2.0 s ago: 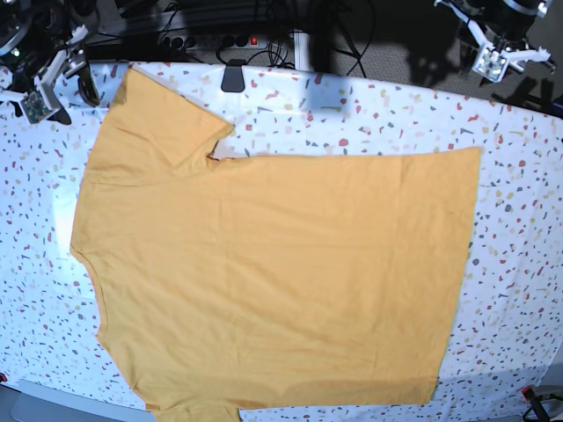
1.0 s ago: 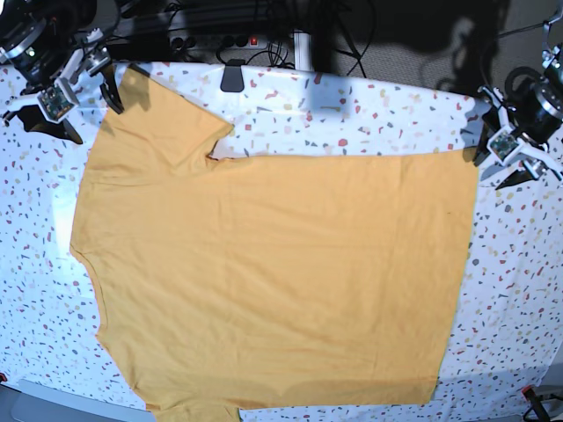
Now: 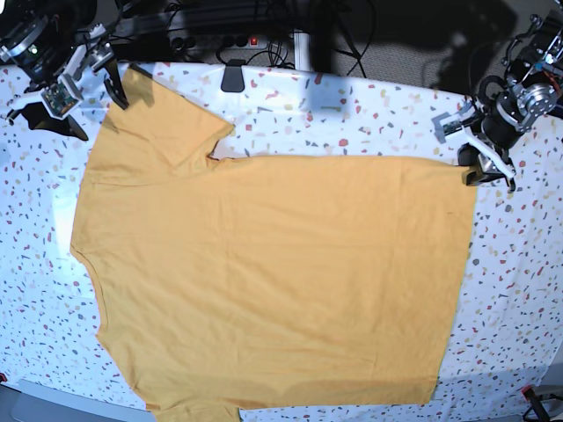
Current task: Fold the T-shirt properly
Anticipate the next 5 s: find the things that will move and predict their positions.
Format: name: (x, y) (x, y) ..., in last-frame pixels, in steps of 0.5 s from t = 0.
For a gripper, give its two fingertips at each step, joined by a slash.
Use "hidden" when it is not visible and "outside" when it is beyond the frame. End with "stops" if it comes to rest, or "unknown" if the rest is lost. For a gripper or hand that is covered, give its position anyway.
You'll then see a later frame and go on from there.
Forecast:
yellow T-shirt: (260, 266) (260, 266) (260, 266) (260, 268) (260, 270) (263, 282) (265, 296) (267, 306) (267, 313) (267, 320) (267, 323)
robot's left gripper: (467, 167)/(463, 150) (456, 156)/(455, 155) (450, 157)/(450, 156) (450, 157)/(450, 156) (440, 157)/(439, 156) (444, 217)/(444, 216) (431, 275)/(430, 274) (431, 298)/(430, 297) (441, 311)/(440, 310) stops
robot's right gripper: (136, 100)/(102, 132) (153, 64)/(128, 99) (175, 80)/(154, 113) (155, 99)/(152, 103) (155, 130)/(154, 131) (152, 188)/(151, 189) (133, 242)/(132, 243) (103, 300)/(102, 300) (125, 324)/(124, 324) (157, 338)/(156, 339) (169, 340)/(160, 347)

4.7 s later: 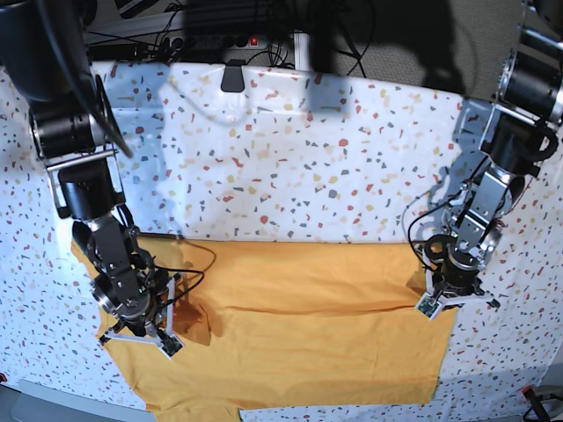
robot's right gripper: (165, 325)/(164, 325) (179, 340)/(152, 366) (190, 324)/(157, 340) (184, 286)/(150, 292) (167, 358)/(139, 356) (197, 325)/(171, 332) (174, 298)/(149, 307) (136, 354)/(112, 370) (178, 351)/(151, 366) (186, 302)/(158, 311) (148, 339)/(121, 337)

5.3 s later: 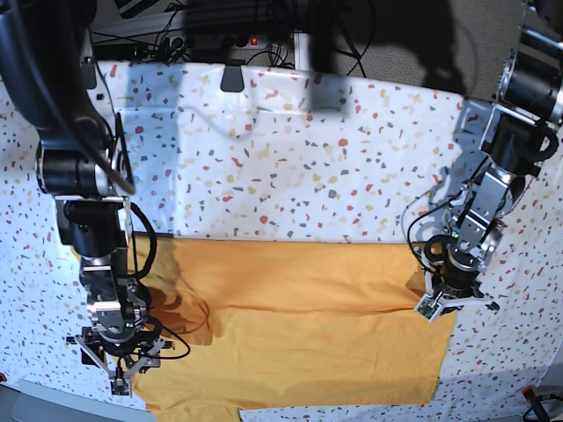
yellow T-shirt: (267, 323) (267, 323) (267, 323) (267, 323) (267, 323) (267, 323) (264, 314) (258, 294) (252, 266) (259, 229) (261, 208)
robot's left gripper: (440, 311)/(440, 310) (438, 317)/(437, 316) (451, 326)/(432, 312) (459, 324)/(432, 319) (411, 311)/(384, 304) (402, 275)/(376, 267) (396, 262)/(370, 254) (374, 233)/(349, 221) (387, 198)/(361, 186) (388, 151)/(360, 136) (394, 154)/(365, 136)
robot's right gripper: (145, 375)/(114, 373) (187, 354)/(157, 360) (216, 339)/(184, 347) (178, 322)/(146, 325) (153, 282)/(126, 285) (154, 276)/(127, 277) (150, 262)/(123, 264) (155, 226)/(127, 232) (149, 177)/(121, 189) (159, 137)/(131, 153) (150, 119)/(122, 137)

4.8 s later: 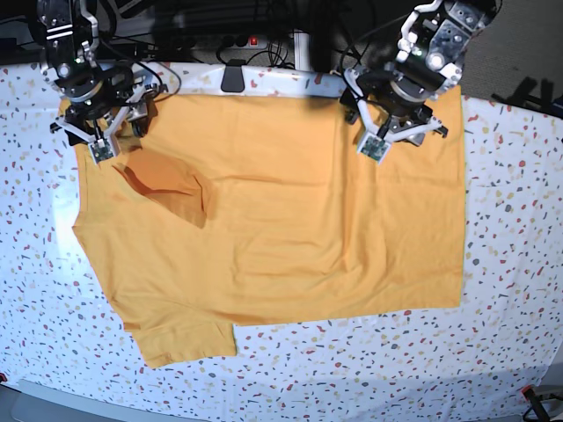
yellow T-shirt: (263, 213) (258, 200) (258, 201) (265, 201) (280, 201) (286, 201) (286, 201) (285, 202) (281, 203) (270, 199) (263, 196)
robot's left gripper: (381, 139)/(352, 122) (396, 150)/(367, 132) (398, 141)/(371, 124) (404, 147)/(378, 129) (434, 150)/(410, 132) (434, 150)/(410, 132) (438, 148)/(412, 132) (434, 154)/(408, 137) (429, 175)/(400, 160) stops
robot's right gripper: (156, 124)/(128, 140) (139, 110)/(111, 129) (107, 122)/(78, 138) (106, 120)/(77, 135) (95, 121)/(67, 136) (161, 151)/(129, 173) (167, 105)/(139, 122) (155, 110)/(128, 125) (148, 107)/(121, 122) (127, 107)/(100, 122) (123, 103)/(96, 119)

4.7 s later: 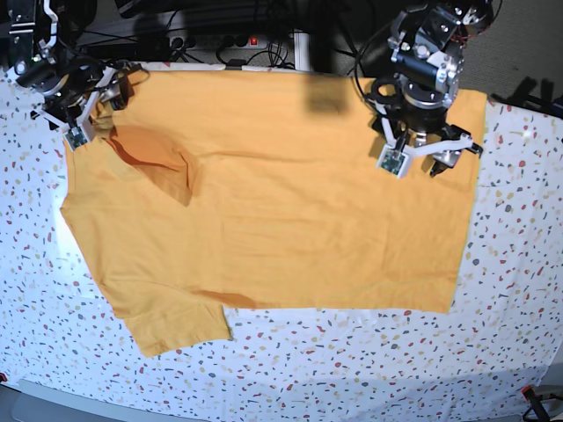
robot's left gripper: (429, 173)/(400, 158) (429, 174)/(400, 159) (429, 173)/(400, 158) (429, 174)/(400, 159) (422, 192)/(392, 177) (428, 304)/(395, 290) (448, 383)/(419, 372) (476, 281)/(453, 284) (457, 277)/(439, 288) (440, 283)/(420, 293) (428, 288)/(417, 292)
robot's right gripper: (122, 101)/(95, 117) (137, 115)/(109, 131) (137, 147)/(109, 159) (109, 246)/(82, 250) (110, 288)/(84, 292) (121, 281)/(95, 286) (134, 277)/(108, 282) (185, 266)/(160, 271) (195, 262)/(171, 267) stops

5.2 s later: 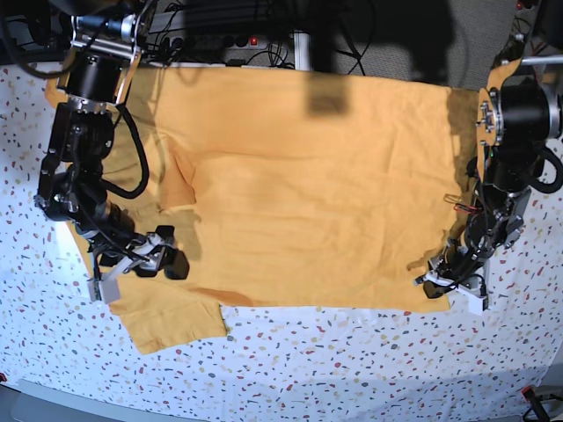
yellow T-shirt: (260, 194) (260, 194) (260, 194) (260, 194) (261, 195) (261, 196) (263, 203) (262, 201) (260, 179) (256, 165) (253, 160)
robot's left gripper: (428, 293)/(427, 293) (428, 292)/(427, 292) (428, 291)/(427, 291) (427, 291)/(426, 291) (427, 291)/(427, 292) (423, 288)/(422, 288) (417, 315)/(416, 315) (433, 295)/(432, 295) (440, 264)/(439, 264) (443, 225)/(442, 225) (445, 224)/(444, 224)
robot's right gripper: (188, 279)/(162, 284) (130, 330)/(105, 325) (86, 276)/(63, 268) (101, 265)/(78, 259) (99, 266)/(88, 264) (95, 277)/(94, 277) (92, 273)/(91, 273) (90, 269)/(89, 269) (63, 250)/(62, 250) (56, 213)/(56, 213) (52, 204)/(52, 205)

